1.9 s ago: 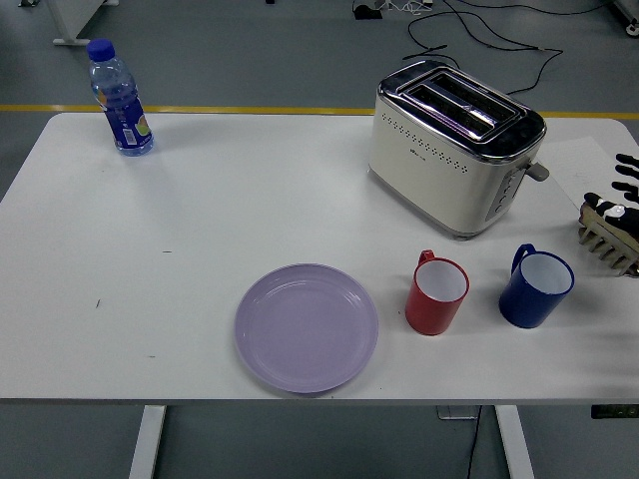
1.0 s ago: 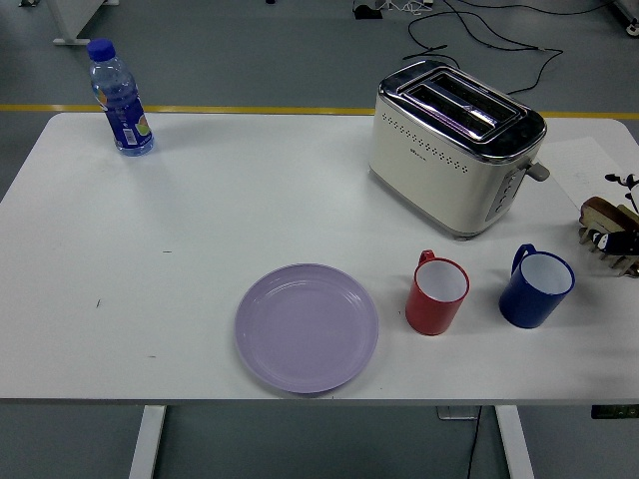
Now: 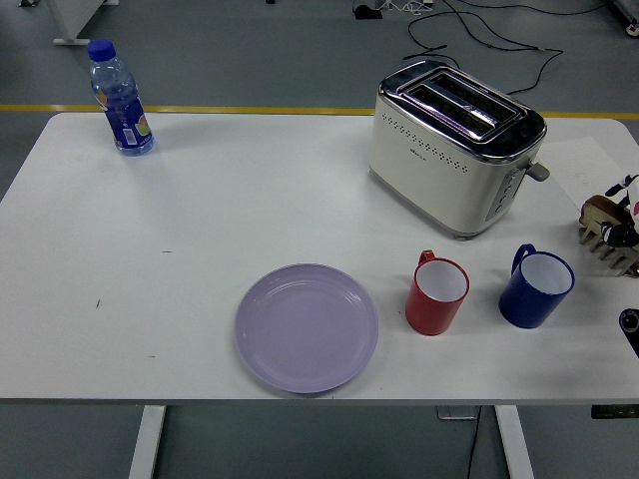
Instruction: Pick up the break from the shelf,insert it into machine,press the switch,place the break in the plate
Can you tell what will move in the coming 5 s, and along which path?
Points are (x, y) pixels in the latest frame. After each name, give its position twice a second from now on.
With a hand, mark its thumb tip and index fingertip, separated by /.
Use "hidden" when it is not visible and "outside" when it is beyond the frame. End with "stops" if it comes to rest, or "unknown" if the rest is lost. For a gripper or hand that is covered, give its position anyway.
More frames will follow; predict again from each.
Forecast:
slice of bread: (610, 230) (610, 229) (609, 216) (631, 162) (621, 45) (554, 23) (488, 45) (473, 67) (471, 81) (463, 98) (456, 109)
right robot hand: (602, 226)/(607, 194) (602, 227)/(609, 201) (616, 202)/(625, 183) outside outside (578, 2)/(587, 1) (503, 14)/(512, 3) (485, 38)/(493, 20) (483, 52)/(489, 32) (466, 75)/(472, 45) (450, 88)/(469, 23)

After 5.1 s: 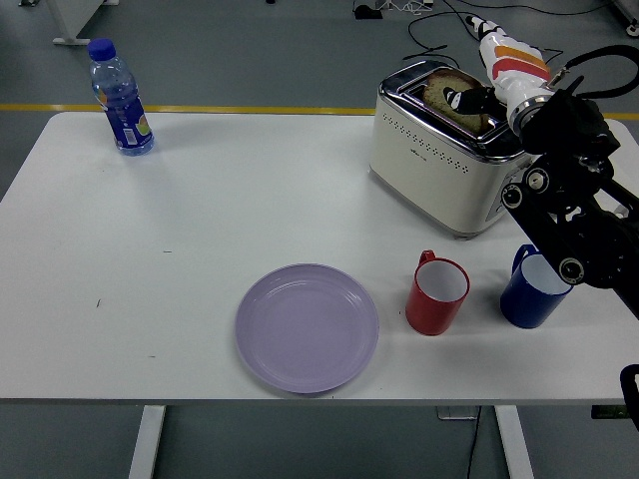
slice of bread: (454, 112) (454, 112) (454, 112) (454, 112) (454, 112) (454, 112) (452, 119) (449, 129) (448, 127) (448, 116) (448, 116)
gray toaster lever: (537, 172) (537, 172) (537, 172) (537, 172) (537, 172) (537, 172) (534, 179) (529, 188) (531, 185) (537, 172) (537, 172)
right robot hand: (446, 91)/(468, 19) (522, 45)/(567, 0) (586, 96)/(602, 69) (562, 150)/(572, 133) (539, 178)/(546, 167) (534, 178)/(540, 171) (530, 185)/(535, 179) (531, 194)/(535, 189) (541, 199)/(548, 194) (558, 182)/(573, 173) (562, 142)/(589, 122)

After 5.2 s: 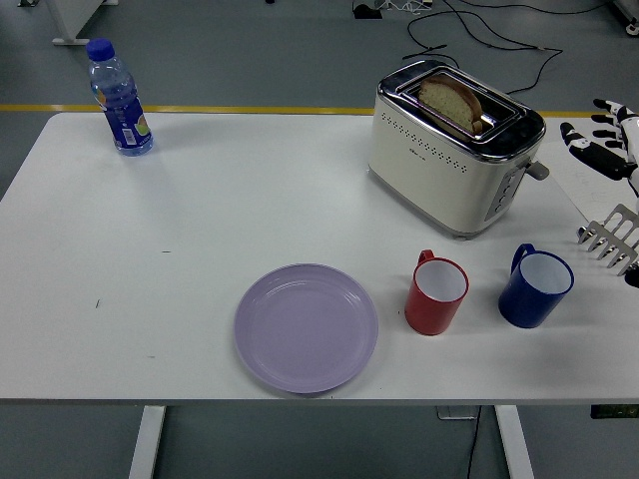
slice of bread: (448, 116) (448, 116) (448, 116) (448, 116) (448, 116) (449, 115) (455, 110) (471, 87) (495, 31) (439, 52) (364, 186)
right robot hand: (564, 126)/(595, 102) (477, 85)/(505, 30) (427, 96)/(442, 34) (429, 107)/(437, 52) (432, 111)/(438, 69) (435, 107)/(440, 77) (445, 92)/(448, 71) (465, 57)/(471, 38) (498, 8)/(508, 2) (447, 10)/(458, 0) (369, 141)/(370, 118)

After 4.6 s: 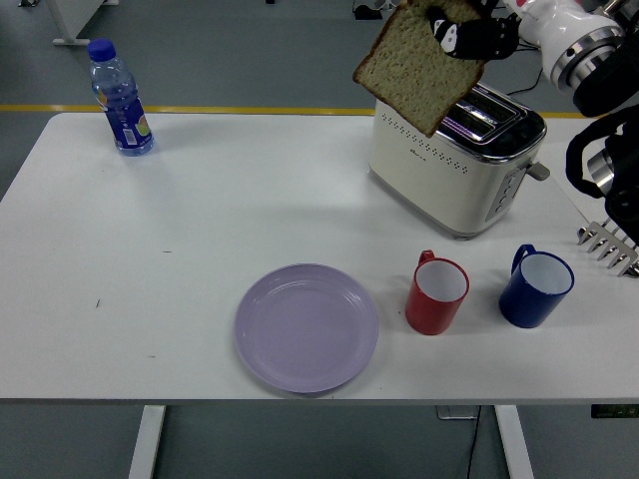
slice of bread: (423, 62) (349, 218) (318, 277) (292, 325) (292, 323) (303, 320) stops
right robot hand: (433, 13)/(444, 0) (352, 173)/(351, 148) (319, 234)/(317, 210) (290, 282)/(288, 259) (291, 282)/(289, 260) (300, 282)/(292, 258) (296, 277)/(284, 239) (279, 197)/(265, 137) outside outside outside

